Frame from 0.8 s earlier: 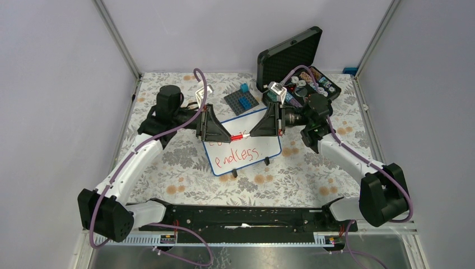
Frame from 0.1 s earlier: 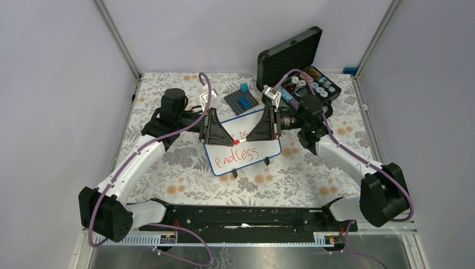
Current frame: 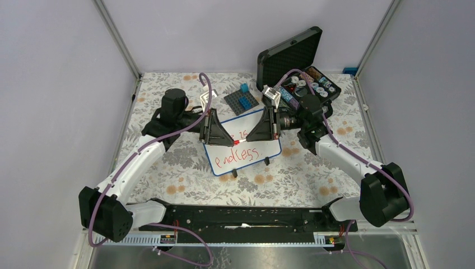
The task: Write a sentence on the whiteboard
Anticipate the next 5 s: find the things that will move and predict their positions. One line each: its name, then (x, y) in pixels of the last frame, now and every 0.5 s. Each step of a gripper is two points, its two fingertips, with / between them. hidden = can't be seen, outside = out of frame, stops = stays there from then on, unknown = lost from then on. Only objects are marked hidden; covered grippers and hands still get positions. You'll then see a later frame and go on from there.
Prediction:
white marker with red cap: (246, 140) (246, 140) (246, 142) (246, 144) (246, 146) (244, 151) (242, 154) (261, 143) (294, 133) (309, 150) (307, 152)
robot's left gripper: (234, 141)/(234, 143) (235, 144)/(235, 144) (233, 148)/(233, 148) (232, 150)/(232, 150) (231, 153)/(231, 153) (232, 155)/(232, 156) (232, 155)/(233, 156) (220, 138)/(224, 143) (192, 116)/(201, 117) (182, 116)/(195, 117) (180, 120)/(194, 121)
robot's right gripper: (246, 139)/(246, 138) (245, 139)/(245, 138) (242, 143)/(241, 143) (252, 133)/(252, 128) (255, 148)/(257, 132) (245, 159)/(245, 144) (243, 153)/(243, 151) (259, 138)/(260, 136) (295, 132)/(296, 132) (306, 148)/(308, 148) (304, 151)/(306, 151)

